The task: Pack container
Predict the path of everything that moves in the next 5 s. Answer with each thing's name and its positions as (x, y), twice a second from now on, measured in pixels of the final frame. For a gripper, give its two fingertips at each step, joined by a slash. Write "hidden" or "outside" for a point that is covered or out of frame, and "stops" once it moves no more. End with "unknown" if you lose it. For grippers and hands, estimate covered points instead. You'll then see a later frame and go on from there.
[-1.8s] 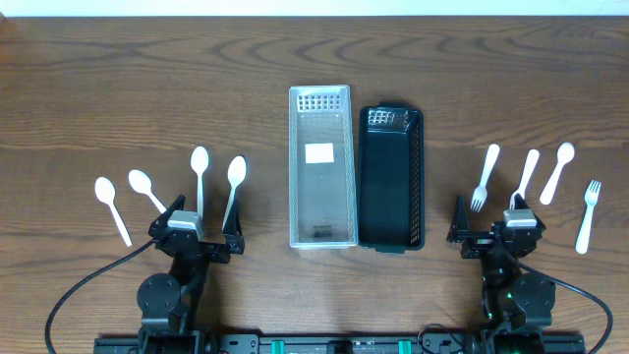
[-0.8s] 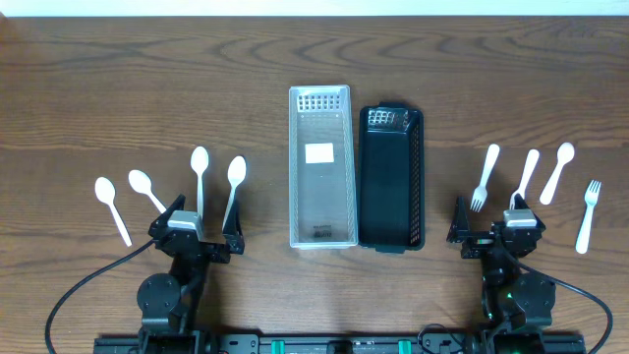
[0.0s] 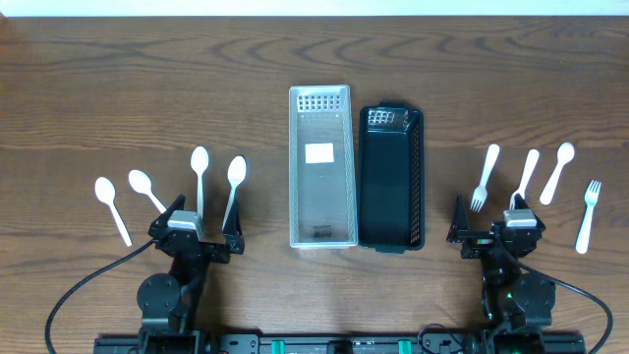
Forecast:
robot's left gripper: (184, 197)/(235, 202) (186, 199)/(235, 202) (178, 153)/(229, 149) (181, 153)/(229, 146) (187, 155)/(223, 150) stops
robot's right gripper: (460, 196)/(514, 196) (463, 194)/(518, 194) (471, 137)/(528, 136) (469, 112)/(489, 111) (437, 132)/(448, 132) (423, 132)/(434, 131) (420, 132)/(431, 131) (452, 121)/(475, 124) (476, 161)/(507, 177) (466, 184)/(495, 200) (462, 181)/(492, 196)

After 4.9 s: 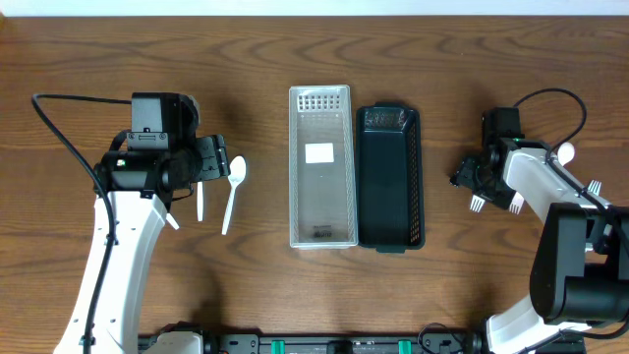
white plastic fork: (485, 179) (484, 178) (481, 175) (483, 170) (417, 115) (406, 153) (398, 183) stops
robot's right gripper: (462, 180)/(492, 196) (461, 182)/(487, 195) (468, 186)/(478, 192) (472, 177)/(480, 181) (408, 135)/(418, 135) (392, 180)/(409, 180) (393, 146)/(420, 147) (520, 142)/(556, 161) (511, 175)/(545, 194) (508, 178)/(541, 196) (503, 177)/(536, 194)

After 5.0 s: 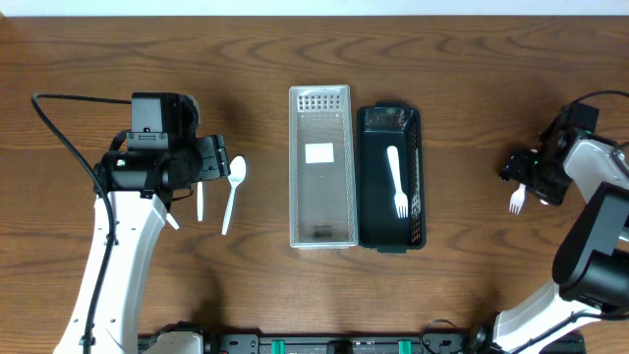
white plastic fork: (524, 183) (524, 183) (511, 168) (480, 132) (415, 152) (388, 162) (386, 165) stops
robot's right gripper: (503, 177)/(536, 194) (514, 183)/(528, 190) (518, 186)/(520, 187) (471, 134)/(474, 135) (388, 157)/(391, 157) (379, 154)/(395, 152) (525, 71)/(557, 84) (575, 109)/(612, 131) (561, 132)/(598, 154) (542, 144)/(578, 164) (551, 148)/(574, 161)

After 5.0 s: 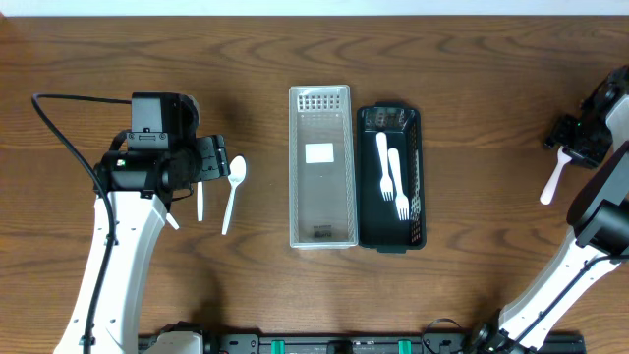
white wide-handled spoon: (557, 172) (556, 172) (541, 156) (515, 126) (428, 131) (392, 166) (377, 193) stops
robot's right gripper: (550, 148)/(574, 161) (555, 150)/(571, 158) (557, 150)/(569, 157) (530, 103)/(543, 108) (410, 108)/(424, 110) (375, 147)/(398, 148) (469, 84)/(503, 94) (594, 149)/outside (584, 186)/(623, 214) (577, 200)/(603, 218) (583, 206)/(591, 212)

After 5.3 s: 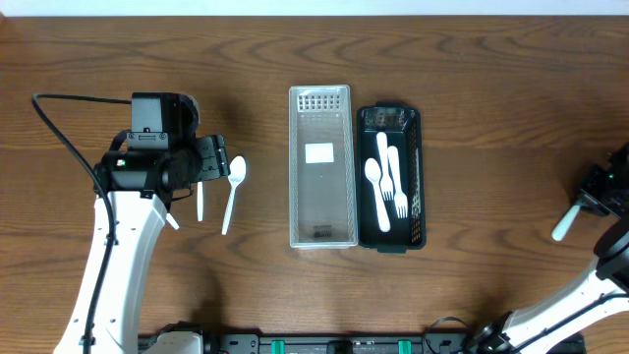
pale blue plastic fork: (576, 210) (522, 119) (401, 126) (379, 168) stops
white plastic spoon: (233, 191) (233, 191) (233, 191) (233, 191) (233, 191) (233, 191) (233, 191) (233, 191) (228, 189) (246, 154) (314, 156)
robot's left gripper: (186, 159)/(223, 153) (186, 159)/(223, 153) (186, 159)/(223, 153) (186, 162)/(223, 156) (186, 157)/(225, 155) (196, 170)/(243, 170) (204, 177)/(247, 180) (209, 185)/(245, 188) (225, 188)/(227, 188) (241, 158)/(242, 158) (328, 143)/(329, 143)
robot's right gripper: (574, 202)/(578, 204) (515, 108)/(520, 109) (394, 121)/(399, 120) (373, 148)/(389, 146) (421, 63)/(459, 62) (491, 91)/(534, 99) (482, 111)/(523, 118) stops

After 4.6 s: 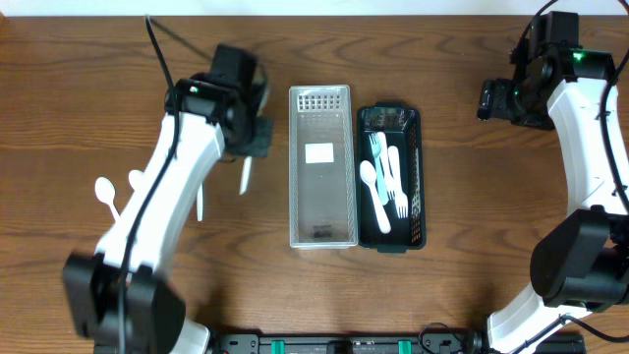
white plastic spoon: (251, 146) (330, 158) (330, 171) stops
white plastic spoon: (200, 179) (200, 179) (200, 179) (200, 179) (200, 179) (200, 179) (198, 181) (202, 183) (274, 130) (324, 174) (315, 186)
robot's left gripper: (256, 137)/(257, 137) (332, 152)/(333, 152) (314, 157)/(332, 160) (168, 131)/(203, 125) (167, 171)/(197, 165) (182, 181)/(212, 178) (196, 182)/(200, 181) (204, 183)/(205, 183) (278, 128)/(279, 128) (324, 170)/(325, 170) (286, 144)/(316, 150)

